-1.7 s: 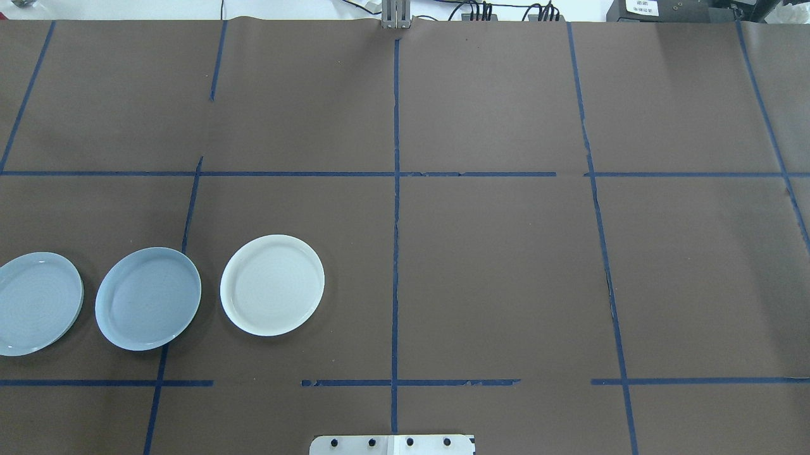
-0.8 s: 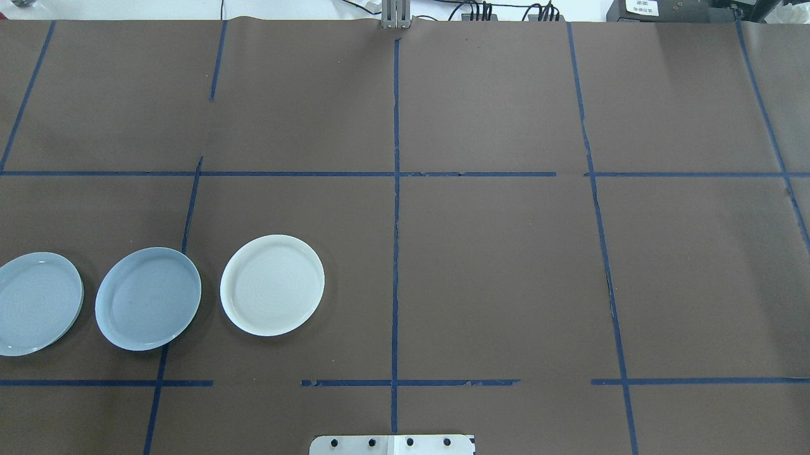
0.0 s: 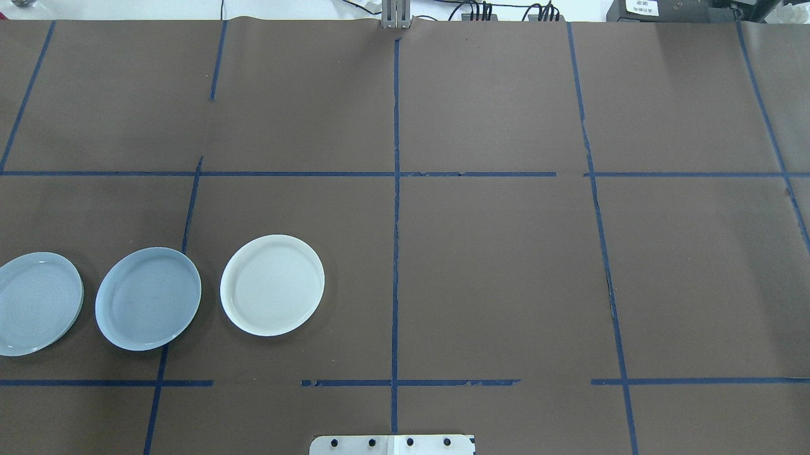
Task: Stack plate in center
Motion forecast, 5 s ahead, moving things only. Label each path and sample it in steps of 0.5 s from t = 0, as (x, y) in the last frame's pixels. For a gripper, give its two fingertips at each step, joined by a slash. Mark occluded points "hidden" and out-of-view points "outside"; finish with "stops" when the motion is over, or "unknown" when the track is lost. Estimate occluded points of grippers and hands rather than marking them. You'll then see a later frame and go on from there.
light blue plate: (30, 303) (30, 303) (30, 303) (30, 303) (30, 303) (26, 306) (21, 305) (27, 272) (56, 243) (101, 265) (128, 290)
gripper: outside outside outside outside outside outside outside outside outside (50, 266)/(46, 271) (78, 291)/(73, 296)

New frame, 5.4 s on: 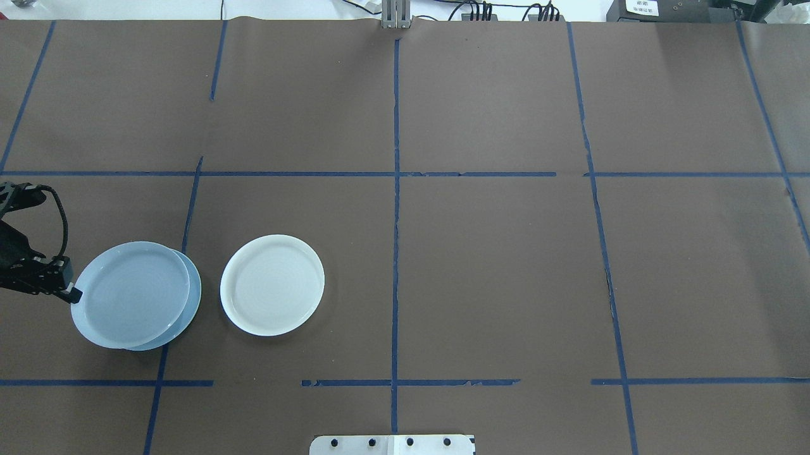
light blue plate: (130, 296) (145, 297) stops
white plate: (272, 284) (272, 284) (272, 284) (272, 284) (272, 284) (272, 284) (272, 284) (276, 289) (279, 298) (227, 287) (161, 289)
gripper: (81, 296)/(76, 301) (89, 294)/(76, 300) (127, 275)/(89, 285) (193, 259)/(144, 277) (240, 283)/(191, 305) (246, 298)/(208, 316) (245, 307)/(222, 317) (242, 313)/(232, 320) (231, 315)/(226, 319) (176, 300)/(171, 305) (111, 296)/(106, 301)

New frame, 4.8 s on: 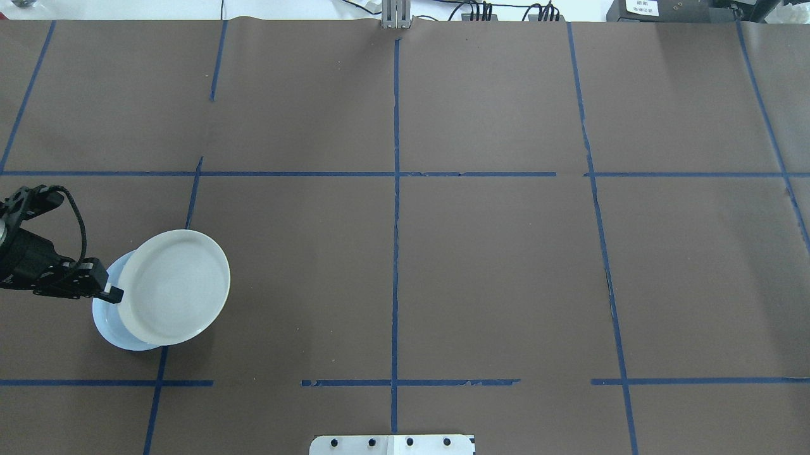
white plate: (173, 287) (145, 293) stops
gripper: (121, 296)/(118, 301) (96, 297)/(91, 303) (90, 301)/(84, 306) (86, 291)/(66, 298) (64, 266)/(25, 272) outside outside outside outside outside outside

